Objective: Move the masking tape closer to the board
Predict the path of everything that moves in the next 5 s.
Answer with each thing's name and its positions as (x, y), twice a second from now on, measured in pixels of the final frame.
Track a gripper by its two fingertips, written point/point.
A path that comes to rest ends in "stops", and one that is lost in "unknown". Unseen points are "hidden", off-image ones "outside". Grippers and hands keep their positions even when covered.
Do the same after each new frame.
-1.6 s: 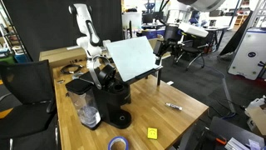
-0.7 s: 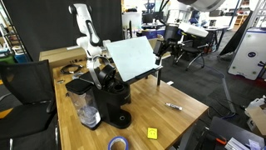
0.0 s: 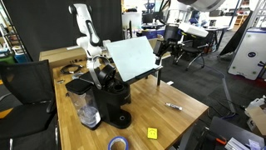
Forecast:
gripper: (170, 64)/(158, 64) (170, 64)/(158, 64) (169, 67)/(157, 68) (161, 79)/(149, 82) (154, 95)/(142, 102) (151, 109)/(140, 119) (145, 119)/(134, 131) (140, 127)/(130, 139) (135, 129)/(124, 141) (129, 134)/(118, 146) (129, 134)/(118, 146)

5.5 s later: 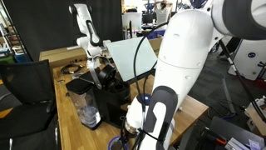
blue masking tape roll: (118, 145) (118, 146) (115, 146) (106, 137) (113, 116) (136, 89) (154, 76) (169, 79) (177, 85) (178, 89) (174, 91)
gripper: (131, 135)/(120, 147) (126, 137)/(120, 144) (122, 141)/(120, 143) (114, 128)/(112, 130) (118, 112)/(116, 114) (140, 83)/(139, 85) (156, 71)/(155, 73) (172, 75)/(171, 76) (180, 82)/(179, 83) (182, 86)/(181, 87) (181, 88)/(179, 89)

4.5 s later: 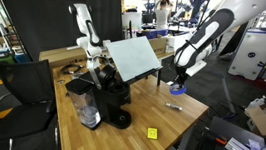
blue masking tape roll: (178, 89) (174, 91) (169, 94) (165, 96) (160, 96) (154, 97) (151, 97) (149, 96) stops
gripper: (182, 86)/(181, 87) (181, 88)/(179, 89) (177, 93)/(176, 94) (171, 93)/(169, 94) (167, 94)/(165, 94) (160, 95)/(158, 96) (156, 95)/(154, 95) (155, 94)/(152, 94) (155, 93)/(147, 95) (153, 87)/(143, 88) (155, 89)/(144, 91)

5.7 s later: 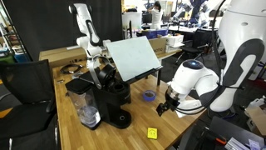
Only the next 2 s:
gripper: (170, 110)/(159, 115) (171, 106)/(161, 110) (164, 96)/(153, 99) (155, 67)/(144, 68) (164, 37)/(154, 36)

